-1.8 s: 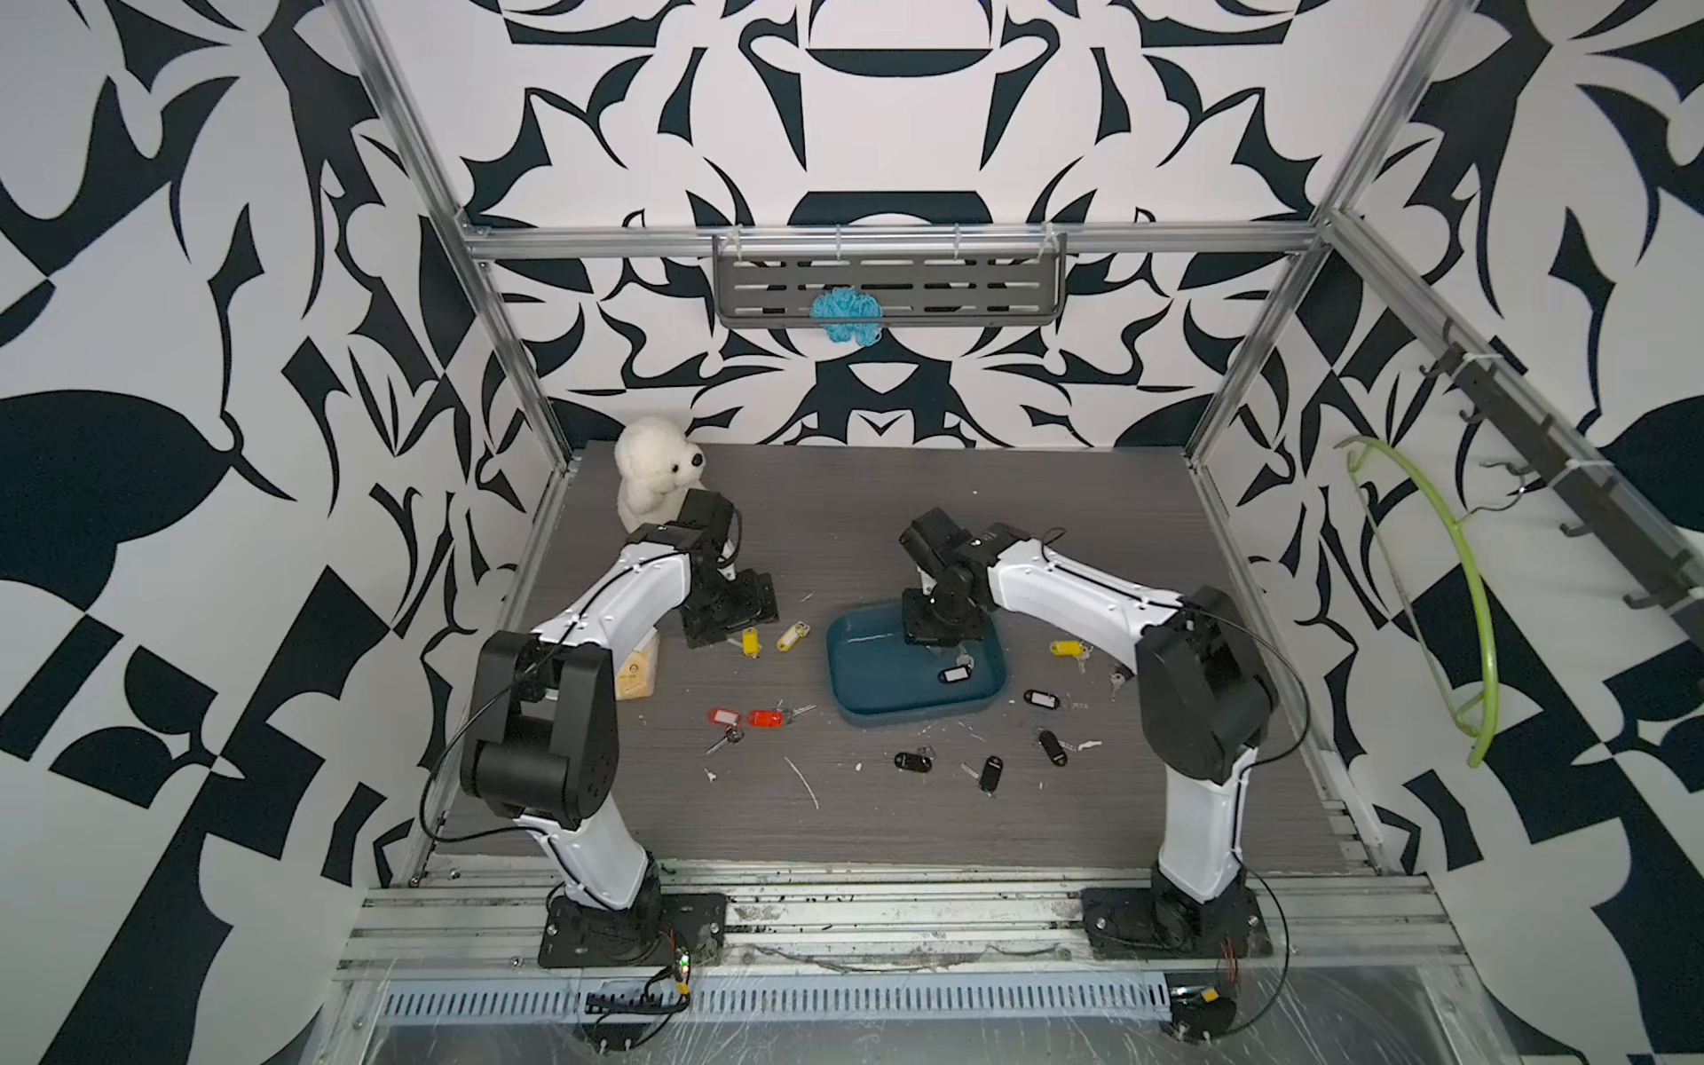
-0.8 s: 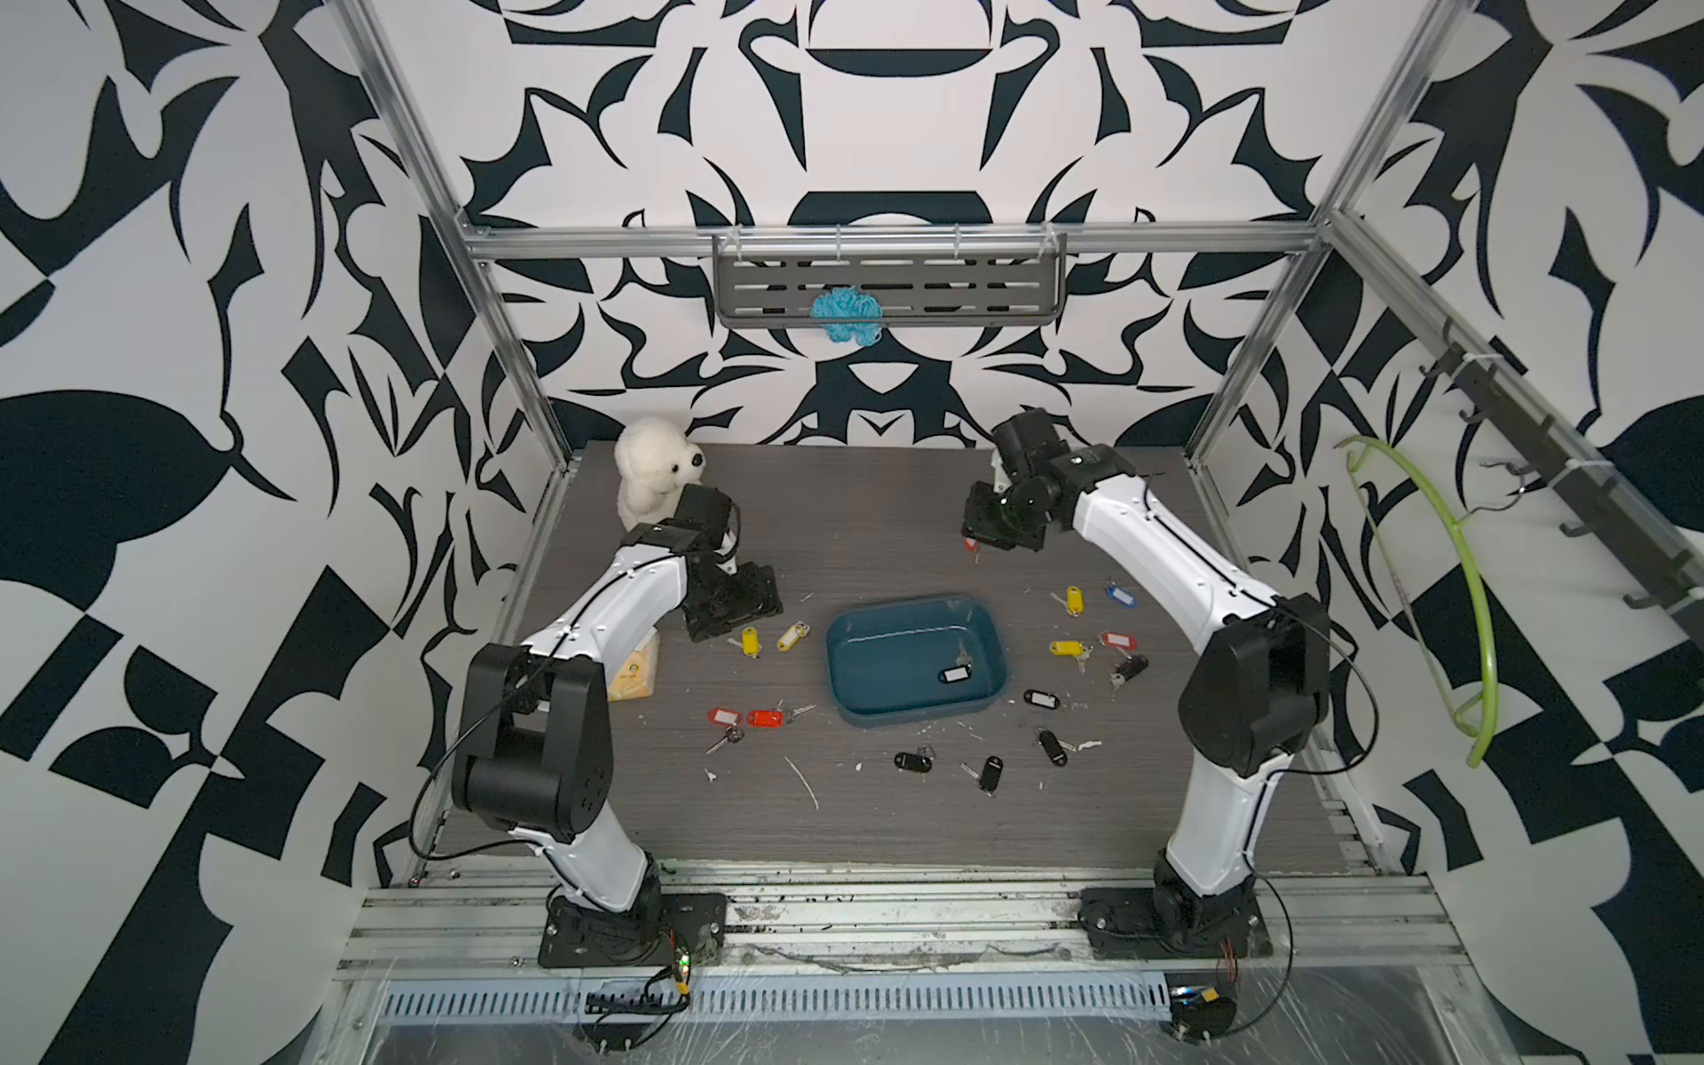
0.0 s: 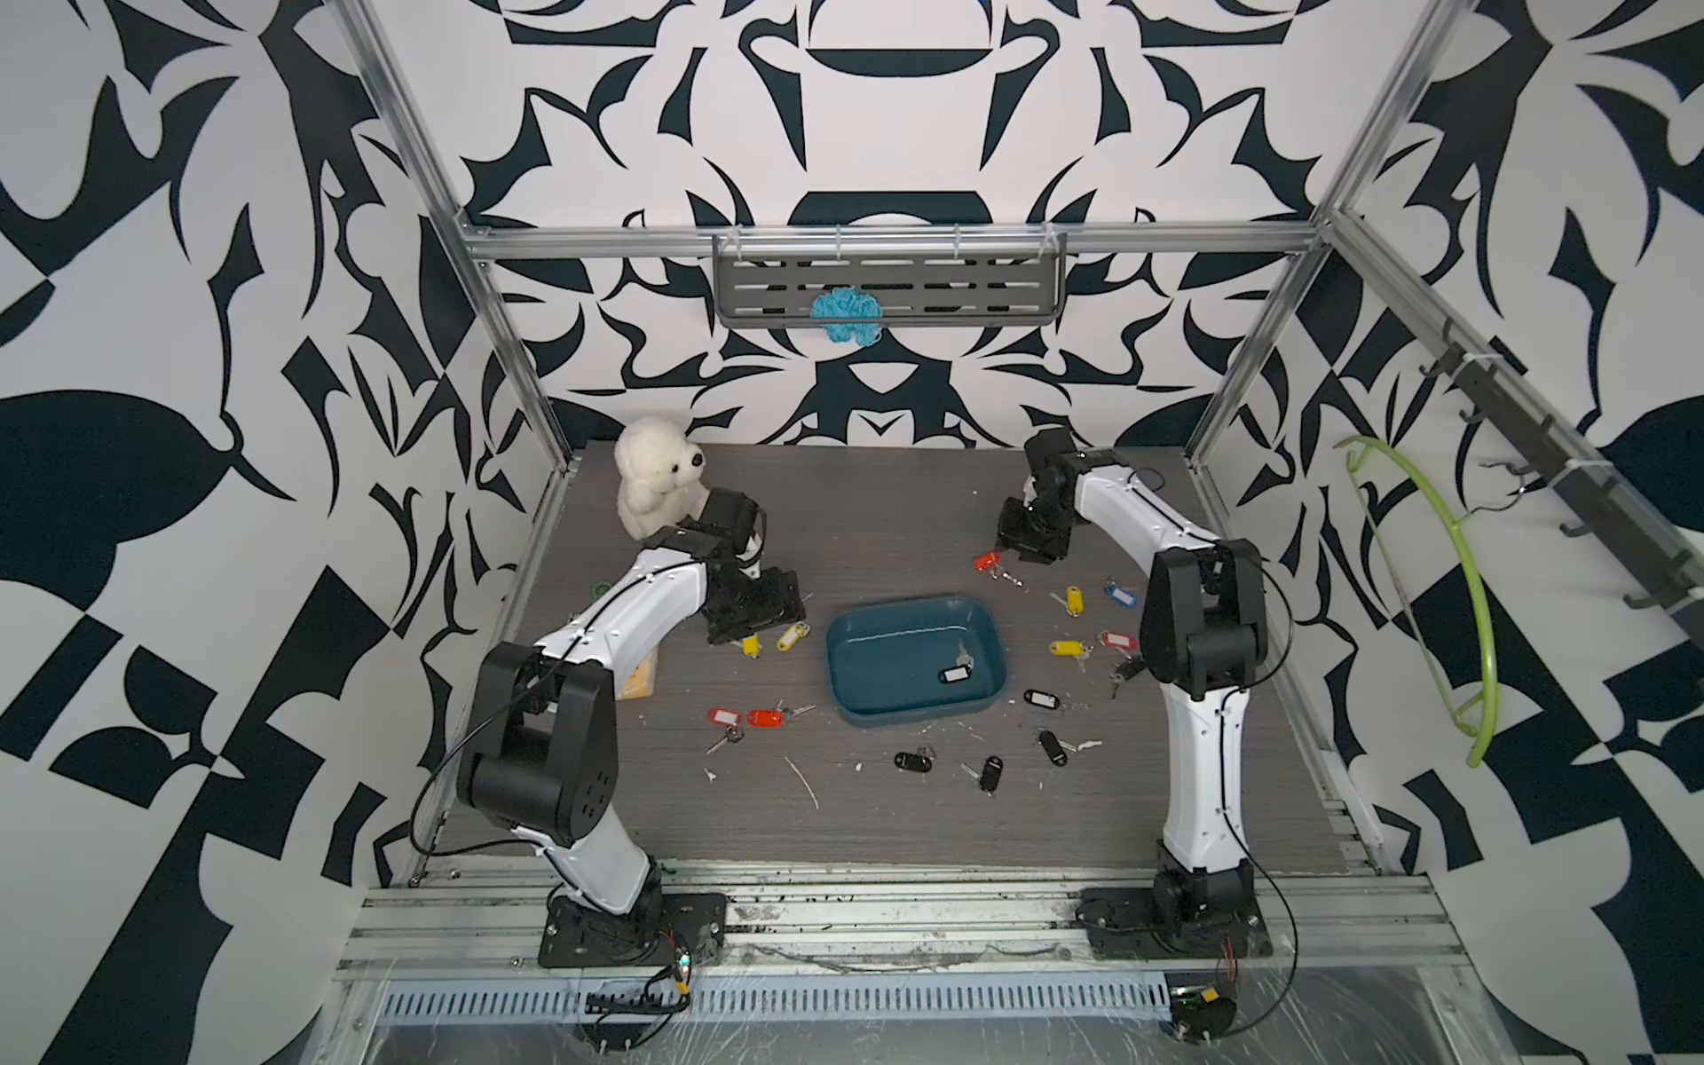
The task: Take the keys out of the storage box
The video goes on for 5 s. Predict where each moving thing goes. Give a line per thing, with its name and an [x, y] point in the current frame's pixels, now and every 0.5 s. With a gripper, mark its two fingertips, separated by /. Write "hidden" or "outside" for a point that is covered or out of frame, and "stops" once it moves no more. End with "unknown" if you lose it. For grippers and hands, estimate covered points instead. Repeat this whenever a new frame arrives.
robot's left gripper: [753, 631]/[803, 615] [761, 633]/[811, 618] [766, 631]/[817, 617] [767, 636]/[817, 622] [769, 639]/[819, 625] [770, 640]/[820, 626] [772, 640]/[822, 627] [774, 640]/[824, 628] [776, 624]/[826, 612] [798, 589]/[844, 575] [794, 522]/[842, 517]
robot's right gripper: [996, 548]/[1019, 557] [988, 554]/[1017, 561] [945, 656]/[973, 659] [947, 667]/[969, 669] [954, 660]/[975, 661] [956, 661]/[972, 662] [968, 665]/[985, 666] [976, 659]/[997, 661] [969, 672]/[1004, 675] [977, 668]/[1018, 673] [958, 638]/[997, 648]

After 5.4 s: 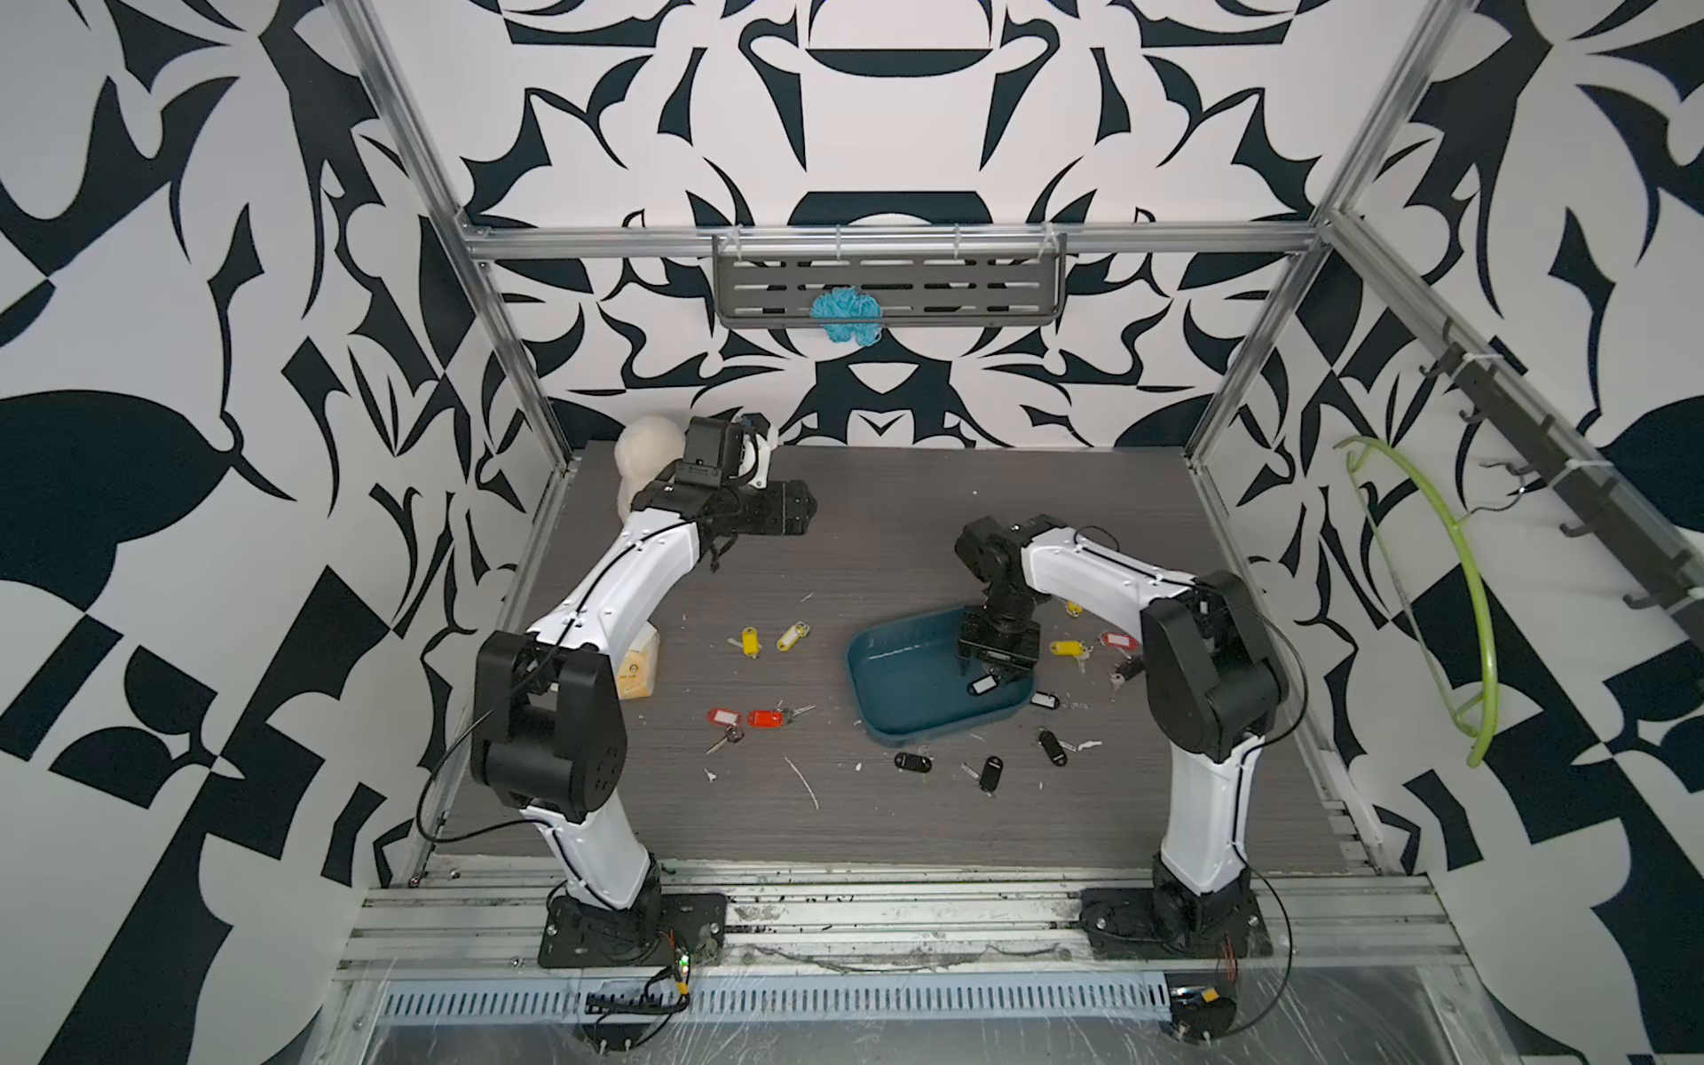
key with black and white tag: [985, 682] [998, 692] [993, 689] [989, 687] [990, 680] [972, 648] stops
robot's right gripper: [965, 673]/[1002, 683] [961, 674]/[994, 683] [947, 649]/[976, 656] [972, 663]/[1010, 670] [969, 686]/[1006, 693] [940, 651]/[971, 655] [949, 630]/[984, 634] [973, 641]/[1005, 645] [981, 642]/[997, 643] [993, 633]/[993, 633] [992, 631]/[993, 631]

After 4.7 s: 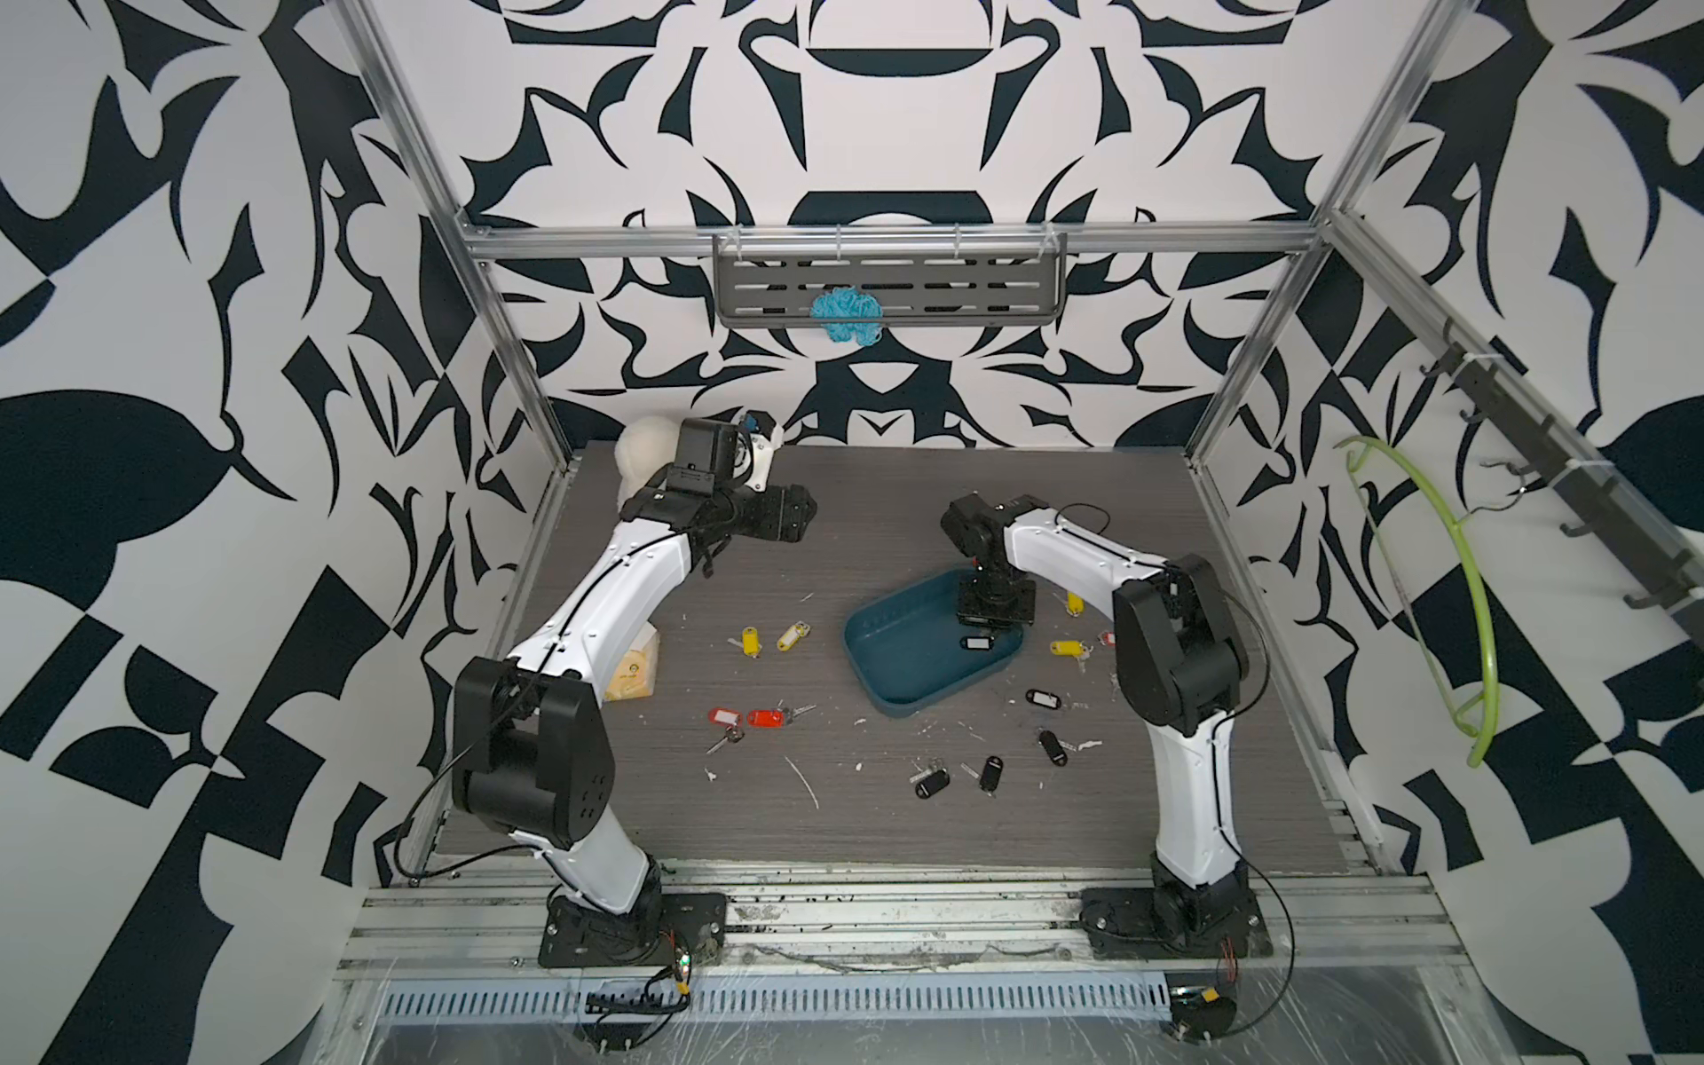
key with black and white tag: [975, 639] [975, 636] [961, 559] [1001, 517] [1020, 526] [1037, 558] stops
robot's left gripper: [765, 501]/[815, 509] [765, 502]/[815, 510] [765, 501]/[816, 508] [765, 501]/[815, 506] [758, 501]/[810, 502] [745, 503]/[798, 499] [717, 491]/[772, 482] [592, 524]/[661, 502] [598, 618]/[664, 597] [630, 599]/[692, 589] [647, 605]/[710, 601]
robot's right gripper: [993, 632]/[993, 632] [990, 626]/[991, 626] [970, 545]/[971, 545] [988, 494]/[988, 495] [1035, 505]/[1035, 505] [1052, 557]/[1052, 557] [1055, 529]/[1093, 551] [1080, 554]/[1146, 557] [1075, 628]/[1140, 630] [1071, 622]/[1135, 623] [1078, 612]/[1143, 615]

